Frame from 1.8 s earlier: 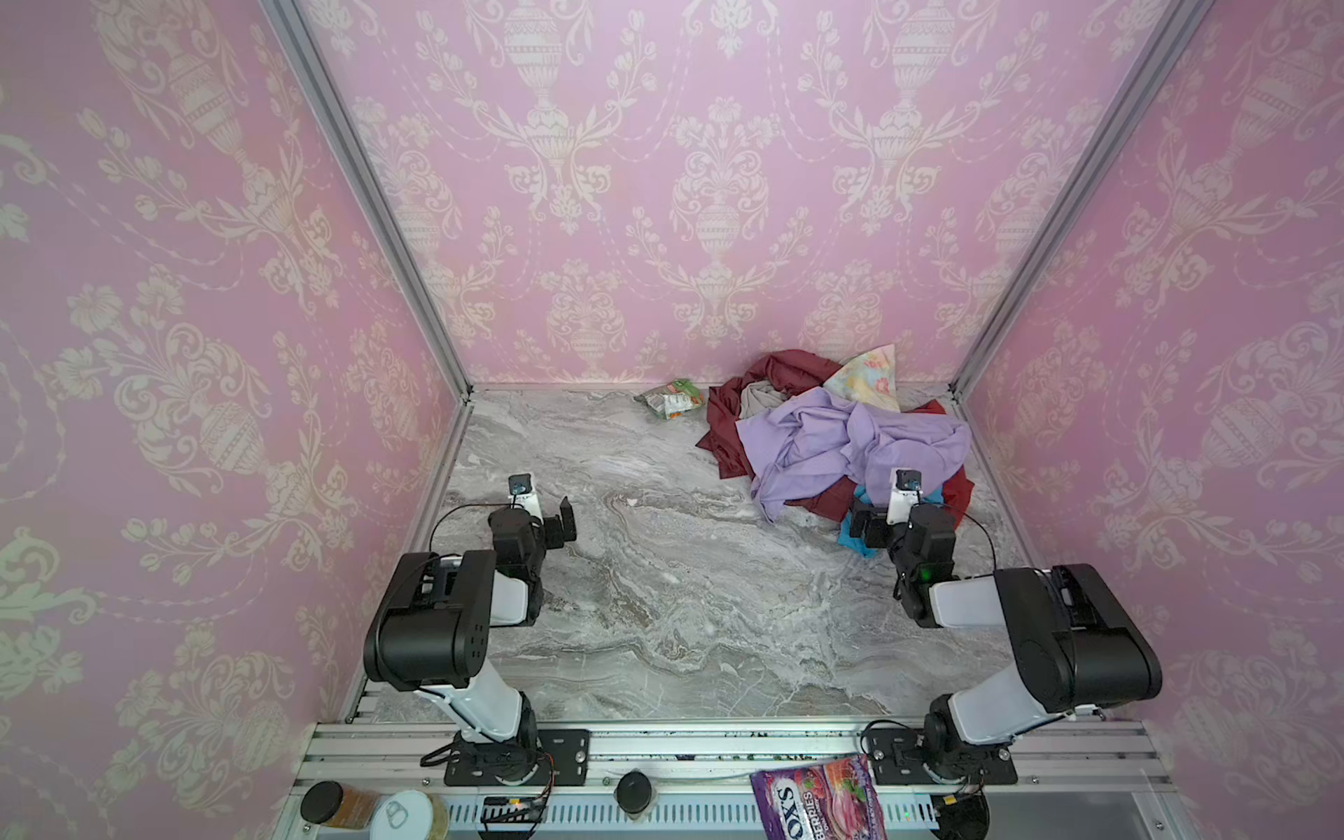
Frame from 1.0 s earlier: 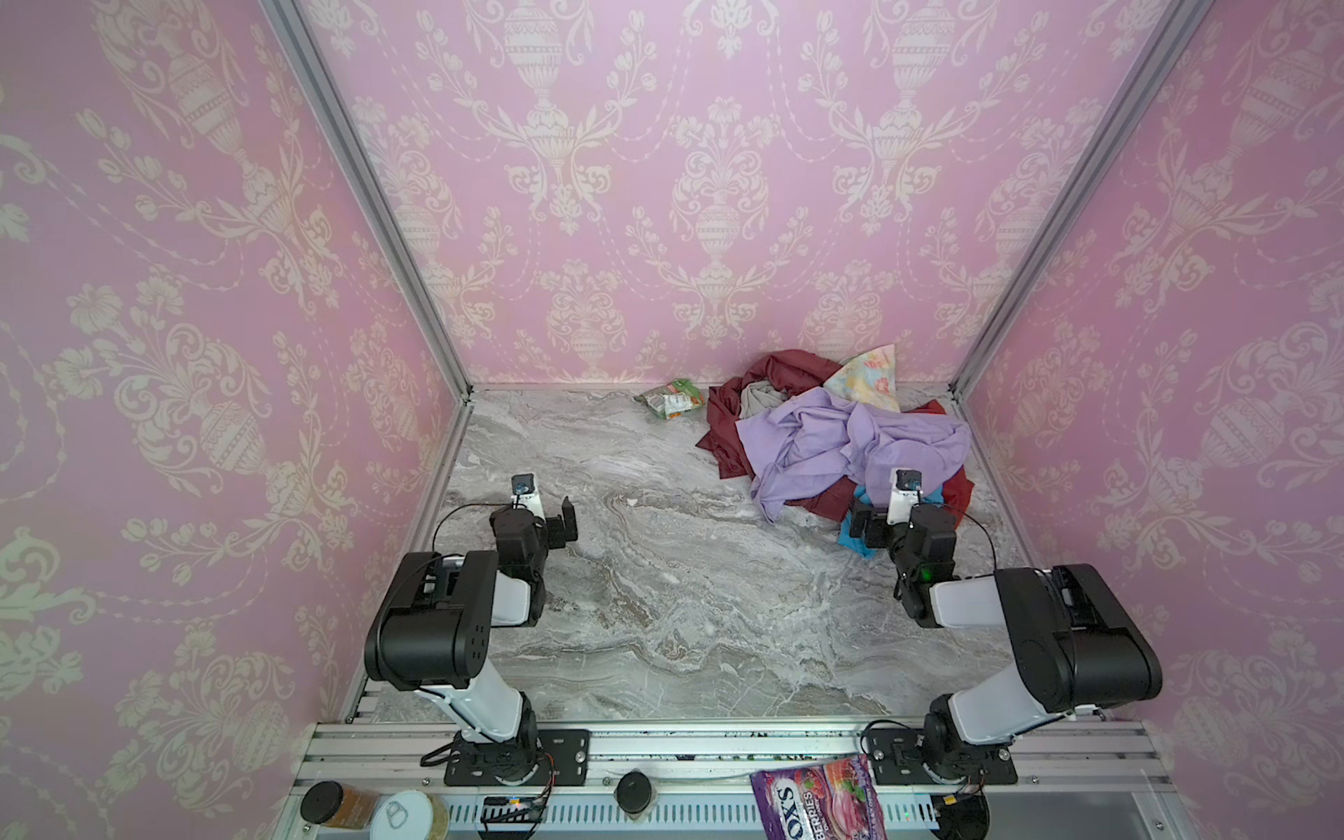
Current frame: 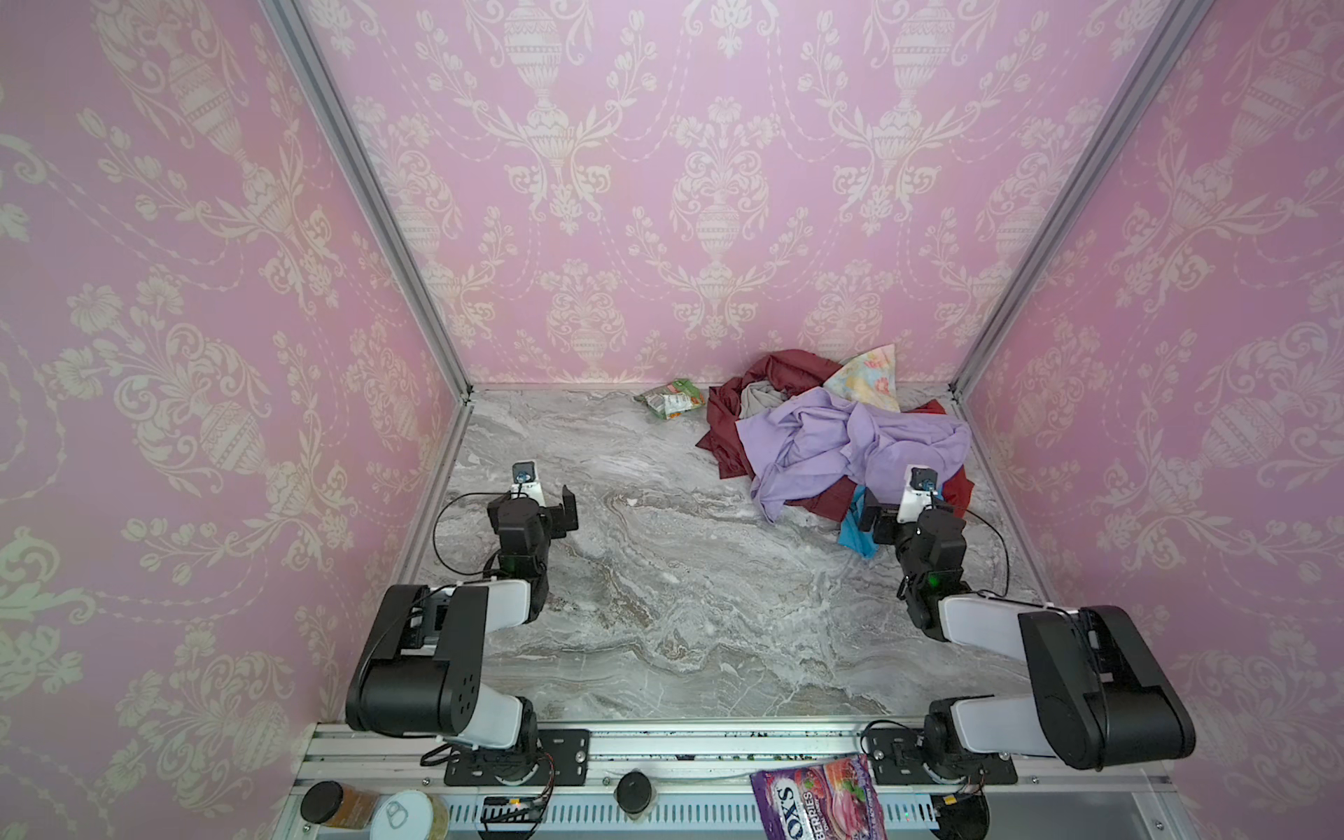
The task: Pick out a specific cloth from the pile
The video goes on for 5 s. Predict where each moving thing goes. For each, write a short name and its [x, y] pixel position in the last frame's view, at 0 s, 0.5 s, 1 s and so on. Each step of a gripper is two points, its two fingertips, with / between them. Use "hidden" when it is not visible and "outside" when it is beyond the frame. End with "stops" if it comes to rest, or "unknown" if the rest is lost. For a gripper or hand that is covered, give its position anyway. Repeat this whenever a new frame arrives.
robot's left gripper: [512, 495]/[565, 489] [537, 444]/[592, 445] [605, 441]/[655, 456] [625, 462]/[670, 480] [618, 462]/[656, 467] [624, 453]/[656, 453] [628, 457]/[660, 458] [647, 455]/[682, 456] [632, 471]/[670, 472] stops
robot's right gripper: [866, 491]/[920, 494] [887, 467]/[946, 476] [887, 394]/[951, 402] [761, 409]/[810, 394] [705, 429]/[740, 406] [699, 425]/[727, 403] [741, 393]/[765, 382] [746, 388]/[765, 380] [747, 390]/[763, 382] [748, 403]/[762, 395] [751, 397]/[751, 397]

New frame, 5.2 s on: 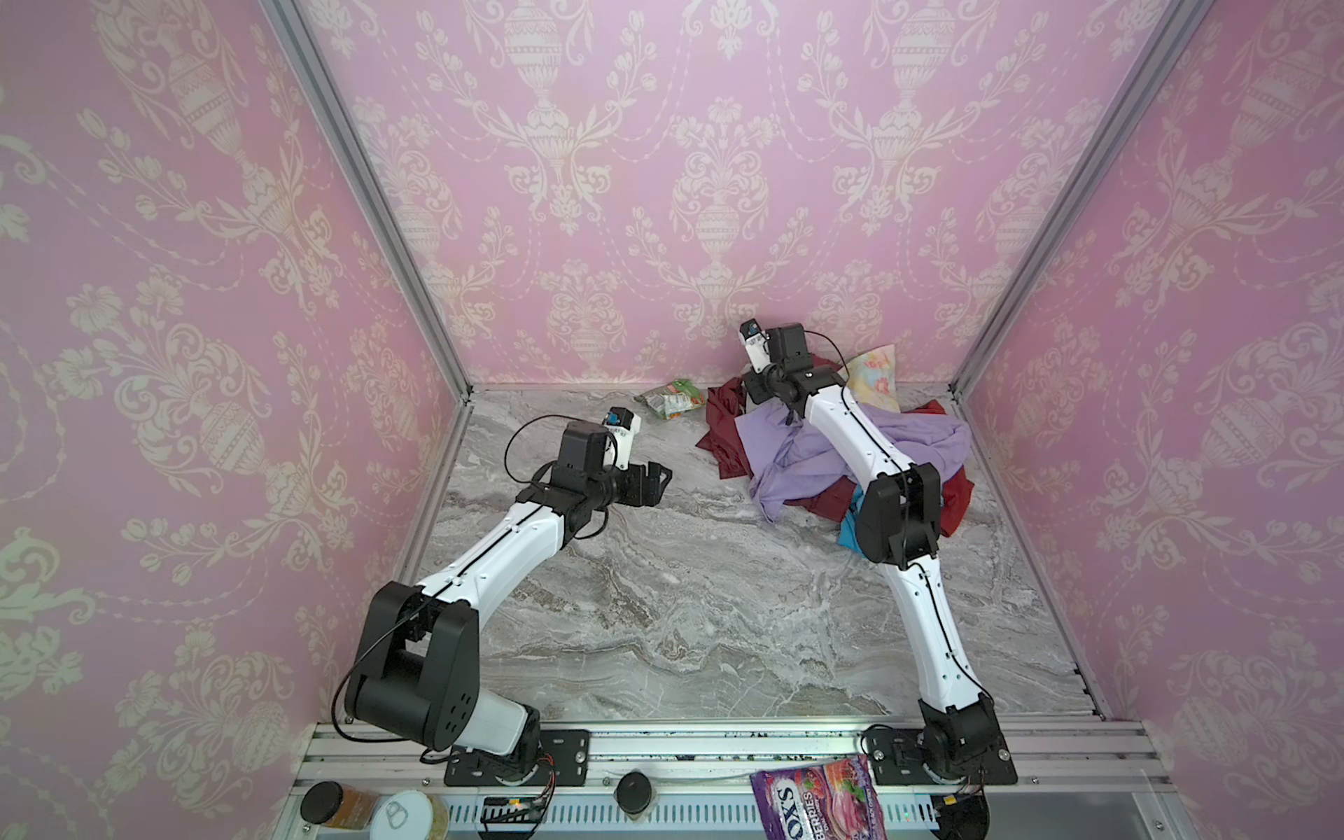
grey cloth: [764, 397] [777, 374] [781, 317] [792, 299] [808, 311] [780, 349] [735, 330] [670, 307] [615, 313] [543, 397] [515, 470]
robot's left gripper: [634, 470]/[671, 475] [636, 469]/[673, 474] [688, 407]/[725, 416] [767, 343]/[803, 354] [806, 354]/[807, 354] [769, 278]/[770, 278] [744, 218]/[746, 218] [660, 170]/[662, 170] [590, 172]/[593, 171] [429, 271]/[432, 270] [414, 356]/[417, 355]
robot's right gripper: [756, 373]/[756, 372] [775, 302]/[776, 302] [791, 212]/[792, 212] [802, 191]/[803, 191] [855, 230]/[856, 230] [818, 333]/[844, 335] [762, 371]/[796, 359] [695, 397]/[730, 369] [639, 390]/[640, 390] [589, 335]/[590, 335] [507, 424]/[508, 423]

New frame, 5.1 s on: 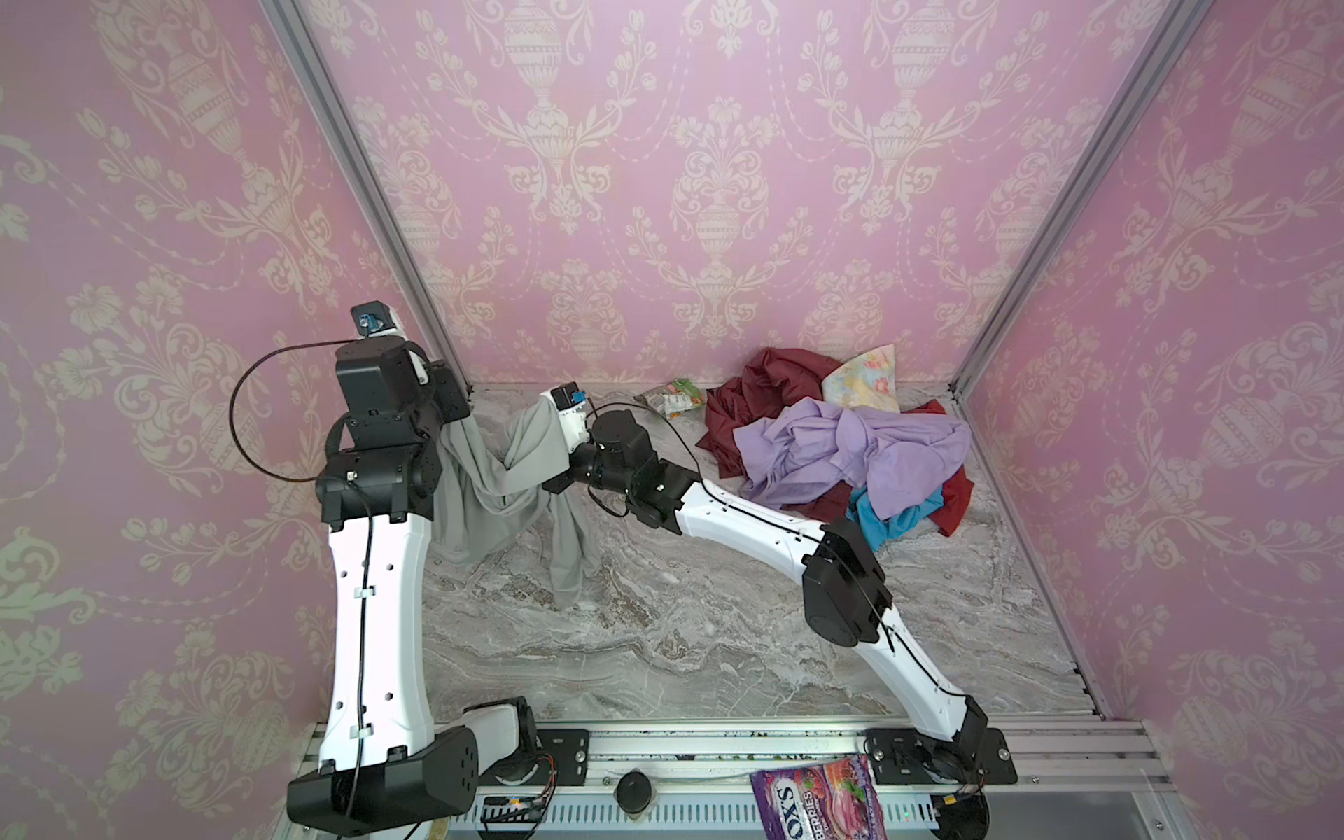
grey cloth: [508, 489] [540, 478] [565, 454] [560, 489] [551, 540] [568, 555] [574, 561] [561, 561] [533, 561] [519, 567] [514, 580]
robot's left gripper: [423, 374]/[426, 373] [494, 344]/[497, 344] [548, 303]/[551, 303] [481, 381]/[484, 381] [543, 457]/[545, 457] [562, 498]/[564, 498] [590, 524]/[592, 524] [559, 518]/[560, 517] [509, 536]/[510, 534] [489, 555]/[504, 520] [485, 516]/[528, 482]
robot's right gripper: [517, 446]/[518, 445] [543, 467]/[544, 467] [567, 423]/[568, 422] [536, 471]/[537, 471] [584, 520]/[587, 519] [614, 520]/[647, 503] [689, 487]/[733, 473] [705, 473]/[754, 460] [723, 484]/[772, 472] [763, 465]/[816, 458] [818, 474]/[875, 466]

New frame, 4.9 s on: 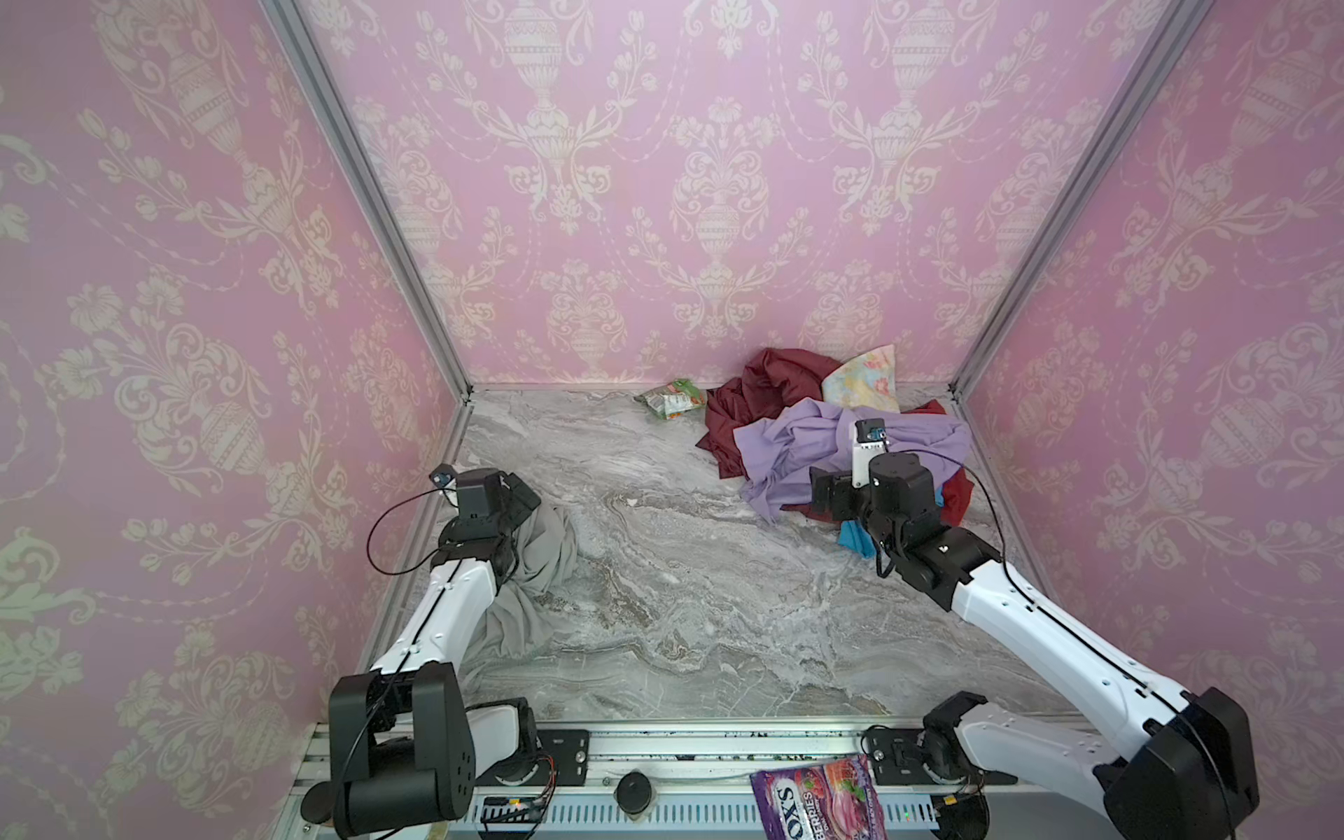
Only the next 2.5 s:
robot's left gripper: [479, 524]/[519, 486] [513, 467]/[568, 462] [518, 507]/[569, 505] stops
robot's right gripper: [811, 470]/[868, 463] [859, 500]/[918, 500] [877, 512]/[933, 518] [854, 504]/[905, 504] stops

